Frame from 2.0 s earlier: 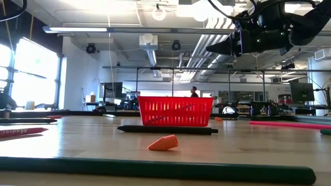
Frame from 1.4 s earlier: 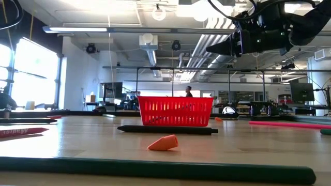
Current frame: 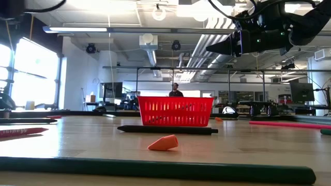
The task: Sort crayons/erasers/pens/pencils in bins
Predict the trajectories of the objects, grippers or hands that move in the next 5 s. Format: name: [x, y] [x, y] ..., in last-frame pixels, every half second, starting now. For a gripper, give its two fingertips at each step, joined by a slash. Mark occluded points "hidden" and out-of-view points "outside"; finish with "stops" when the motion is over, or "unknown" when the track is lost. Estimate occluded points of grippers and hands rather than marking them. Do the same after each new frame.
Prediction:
robot's left gripper: outside [50, 50]/[50, 50] [124, 56]/[124, 56] [127, 63]/[127, 63] [126, 66]/[126, 66] [125, 68]/[125, 68] stops
robot's right gripper: [206, 49]/[206, 49] [206, 49]/[206, 49] [206, 49]/[206, 49] [205, 51]/[205, 51] [203, 51]/[203, 51] [205, 56]/[205, 56] [207, 57]/[207, 57] [225, 63]/[225, 64] [254, 80]/[257, 80] [270, 102]/[273, 104] [239, 101]/[242, 102]

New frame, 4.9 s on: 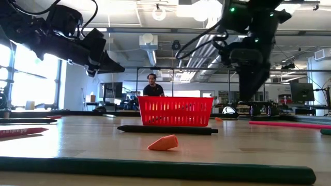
robot's left gripper: [125, 70]/[125, 70] [124, 72]/[124, 72] [124, 72]/[124, 72] [124, 74]/[124, 74] [124, 74]/[124, 74] [124, 74]/[124, 74] [123, 76]/[123, 76] [123, 76]/[123, 76] [122, 77]/[122, 77] stops
robot's right gripper: [241, 101]/[245, 102] [205, 95]/[207, 97] [194, 115]/[195, 116] [195, 123]/[196, 123] [202, 114]/[202, 114] [189, 83]/[189, 83] [181, 98]/[181, 97] [180, 101]/[181, 101] [184, 94]/[185, 94] [166, 76]/[166, 76] [170, 70]/[170, 70]

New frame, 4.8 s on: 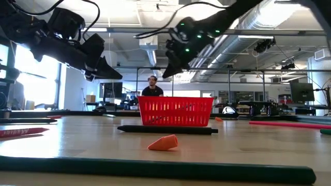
black pen: [27, 121] [27, 121] [27, 121] [27, 121] [27, 121] [27, 121] [27, 121] [27, 121] [27, 121] [27, 121] [38, 113]
robot's left gripper: [122, 78]/[122, 78] [119, 85]/[119, 85] [105, 94]/[105, 94] [95, 88]/[95, 88] [82, 91]/[82, 91] [67, 94]/[67, 94] [58, 109]/[56, 109] [51, 112]/[49, 111] [51, 116]/[50, 116] [45, 125]/[44, 125] [66, 113]/[66, 114]
robot's right gripper: [163, 76]/[163, 76] [184, 62]/[184, 62] [191, 62]/[191, 62] [192, 65]/[192, 65] [196, 66]/[196, 66] [199, 69]/[199, 69] [206, 60]/[206, 60] stops

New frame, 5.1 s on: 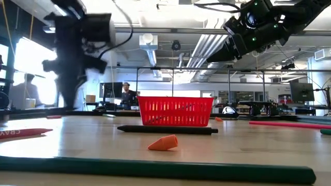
black pen: [40, 111] [88, 103] [135, 95] [172, 90] [171, 92] hidden hidden hidden hidden hidden hidden
robot's left gripper: [73, 108]/[73, 108] [144, 66]/[144, 67] [178, 63]/[178, 63] [181, 81]/[182, 81] [180, 82]/[180, 83] [178, 80]/[178, 82] [178, 70]/[178, 70] [172, 76]/[172, 76] [153, 63]/[153, 63] [136, 60]/[136, 60] [134, 62]/[134, 62]
robot's right gripper: [206, 61]/[206, 61] [206, 61]/[206, 61] [206, 61]/[206, 61] [206, 61]/[206, 61] [206, 61]/[206, 61] [206, 61]/[206, 61] [207, 63]/[207, 63] [209, 66]/[209, 66] [209, 78]/[209, 78] [213, 85]/[213, 85] [220, 112]/[222, 111]

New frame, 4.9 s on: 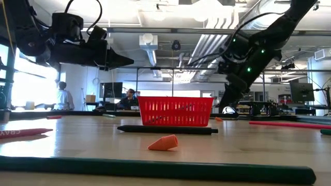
slim dark pen: hidden hidden hidden hidden hidden hidden hidden hidden [200, 86] [193, 70] [181, 45]
robot's left gripper: [134, 62]/[134, 62] [134, 62]/[134, 62] [134, 62]/[134, 62] [134, 62]/[134, 62] [134, 62]/[134, 62] [134, 62]/[134, 62] [134, 62]/[134, 62] [134, 62]/[134, 62] [136, 57]/[136, 57] [152, 38]/[152, 35] [171, 26]/[171, 19]
robot's right gripper: [219, 108]/[221, 108] [222, 110]/[227, 109] [228, 119]/[232, 118] [228, 119]/[231, 118] [217, 110]/[220, 109] [211, 120]/[214, 118] [214, 120]/[215, 120] [213, 111]/[214, 111] [203, 91]/[203, 91] [180, 48]/[180, 48] [177, 34]/[177, 34]

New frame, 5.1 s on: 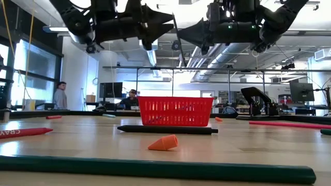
slim dark pen: [179, 40] [174, 36] [173, 35] [174, 38] hidden hidden hidden hidden hidden hidden hidden
robot's left gripper: [174, 25]/[174, 18] [179, 20]/[179, 15] [182, 29]/[182, 24] [183, 23]/[183, 21] [183, 25]/[183, 24] [175, 36]/[175, 36] [160, 48]/[160, 48] [147, 63]/[147, 63] stops
robot's right gripper: [177, 33]/[177, 34] [177, 29]/[177, 30] [177, 28]/[177, 29] [177, 27]/[177, 28] [177, 31]/[177, 32] [184, 48]/[184, 49] [192, 63]/[192, 63] [212, 74]/[212, 74] [220, 89]/[223, 91] [218, 111]/[220, 111] [218, 123]/[220, 123]

